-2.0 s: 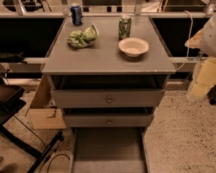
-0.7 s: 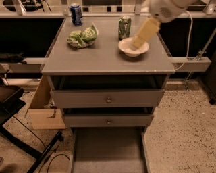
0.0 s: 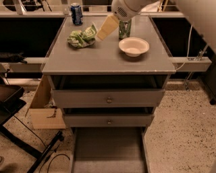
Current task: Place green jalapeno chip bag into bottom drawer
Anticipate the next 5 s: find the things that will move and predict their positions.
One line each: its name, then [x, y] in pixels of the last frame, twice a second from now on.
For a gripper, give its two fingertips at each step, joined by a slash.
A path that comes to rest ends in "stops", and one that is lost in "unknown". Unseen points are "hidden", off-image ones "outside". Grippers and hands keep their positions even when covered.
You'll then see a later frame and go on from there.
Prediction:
green jalapeno chip bag: [83, 37] [83, 37] [83, 37] [83, 37] [80, 38] [76, 38] [73, 39] [80, 37] [91, 33] [89, 50] [87, 67]
robot gripper: [98, 40]/[109, 16] [95, 41]/[105, 19] [84, 45]/[93, 24] [72, 48]/[81, 30] [67, 48]/[75, 32] [65, 46]/[71, 35] [67, 43]/[69, 37] [73, 38]/[74, 34] [83, 33]/[84, 29] [82, 50]/[84, 44] [82, 67]/[85, 59]

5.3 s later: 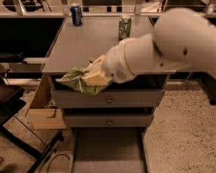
green jalapeno chip bag: [86, 79] [84, 102] [96, 122] [110, 133] [106, 130] [111, 133] [115, 143] [118, 158] [119, 163] stops
robot gripper: [82, 78]/[86, 70] [83, 103]/[87, 95] [95, 121]/[100, 115] [108, 130]/[113, 126] [105, 129]/[109, 124] [110, 132]/[114, 127] [114, 143]/[117, 138] [117, 156]/[120, 152] [118, 161]/[120, 157] [117, 161]/[120, 156] [120, 164]/[122, 155]

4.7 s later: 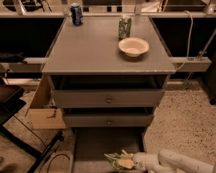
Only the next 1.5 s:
green jalapeno chip bag: [119, 162] [120, 163] [122, 164] [123, 165]
robot gripper: [117, 161]/[120, 156] [122, 166]/[123, 155] [126, 170]/[125, 154] [129, 172]/[127, 153]

